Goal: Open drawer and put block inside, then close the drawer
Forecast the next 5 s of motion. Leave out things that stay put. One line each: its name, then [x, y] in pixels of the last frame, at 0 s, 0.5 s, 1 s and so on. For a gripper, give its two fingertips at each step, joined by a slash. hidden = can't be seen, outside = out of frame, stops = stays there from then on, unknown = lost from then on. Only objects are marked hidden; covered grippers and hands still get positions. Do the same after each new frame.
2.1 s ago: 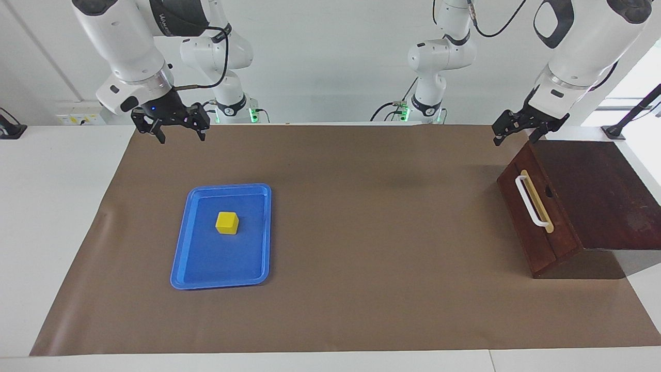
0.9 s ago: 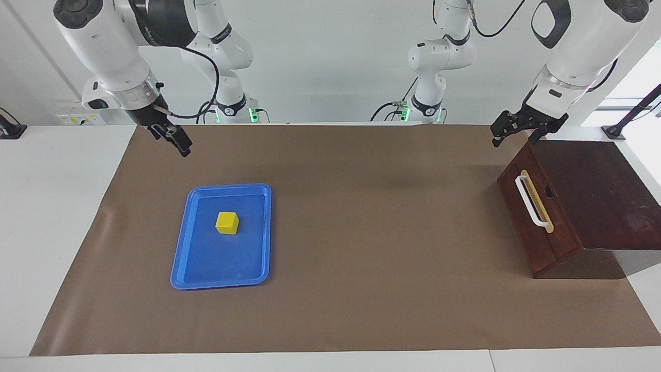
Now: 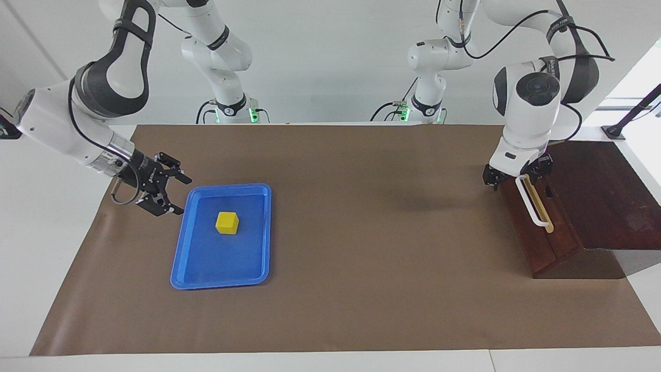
wooden drawer with white handle: [573, 205] [573, 205] [573, 205] [560, 205] [544, 205] [532, 205] [525, 205] stops
robot's left gripper: [496, 193]/[531, 187] [502, 204]/[536, 199] [498, 211]/[532, 207] [486, 214]/[519, 209] [467, 215]/[499, 209] [452, 215]/[483, 208] [449, 214]/[479, 207] [459, 200]/[488, 188] [462, 205]/[478, 182] [461, 208]/[473, 184] [461, 211]/[464, 184]
robot's right gripper: [192, 186]/[185, 214] [206, 192]/[200, 219] [213, 204]/[208, 230] [222, 206]/[216, 232] [227, 209]/[220, 234] [228, 209]/[223, 232] [227, 209]/[222, 230] [227, 211]/[223, 229] [227, 214]/[224, 229] stops

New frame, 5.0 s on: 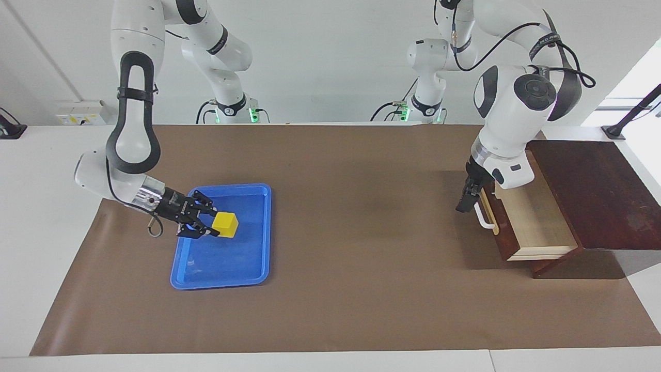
yellow block: [225, 224] [293, 212] [328, 199] [335, 198] stops
robot's left gripper: [461, 210]/[465, 184] [455, 210]/[444, 183] [403, 201]/[392, 175] [361, 209]/[349, 184] [355, 211]/[342, 187] [346, 211]/[335, 187] [340, 214]/[330, 191] [338, 213]/[333, 198] stops
robot's right gripper: [225, 218]/[222, 234] [288, 208]/[290, 224] [323, 194]/[328, 209] [327, 194]/[332, 209] [325, 195]/[330, 210] [325, 196]/[329, 211] [325, 196]/[329, 211] [324, 196]/[328, 211] [324, 196]/[328, 211] [323, 195]/[328, 213] [321, 192]/[326, 216]

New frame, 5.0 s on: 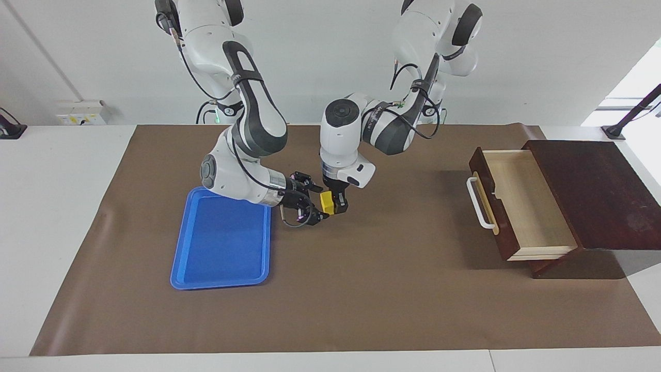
yellow block: [330, 203] [369, 196] [432, 188] [498, 191] [511, 192] [512, 189] [512, 193] [513, 193] [515, 193] [519, 193] hidden
wooden drawer with white handle: [525, 205] [525, 205] [525, 205] [525, 205] [525, 205] [525, 205] [525, 205] [525, 205] [527, 205] [541, 205] [566, 205]
robot's left gripper: [338, 213]/[333, 198] [370, 208]/[365, 192] [441, 199]/[436, 182] [516, 202]/[508, 184] [519, 204]/[512, 187] [519, 200]/[512, 184] [519, 203]/[512, 188] [525, 200]/[513, 173] [478, 205]/[470, 178] [507, 205]/[497, 179] [543, 202]/[532, 176]
robot's right gripper: [321, 192]/[327, 216] [312, 194]/[317, 219] [269, 184]/[275, 210] [210, 162]/[230, 178] [164, 141]/[196, 148] [150, 138]/[187, 138] [151, 141]/[189, 140] [156, 143]/[193, 141] stops

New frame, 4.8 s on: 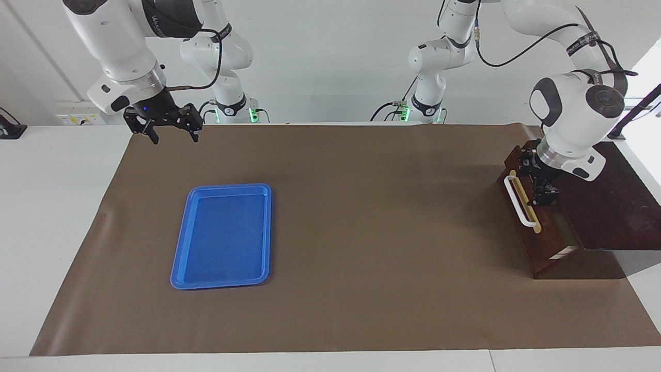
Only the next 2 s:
robot's left gripper: [531, 203]/[520, 177] [543, 201]/[534, 175] [508, 160]/[526, 142] [491, 148]/[520, 139] [493, 145]/[523, 139]

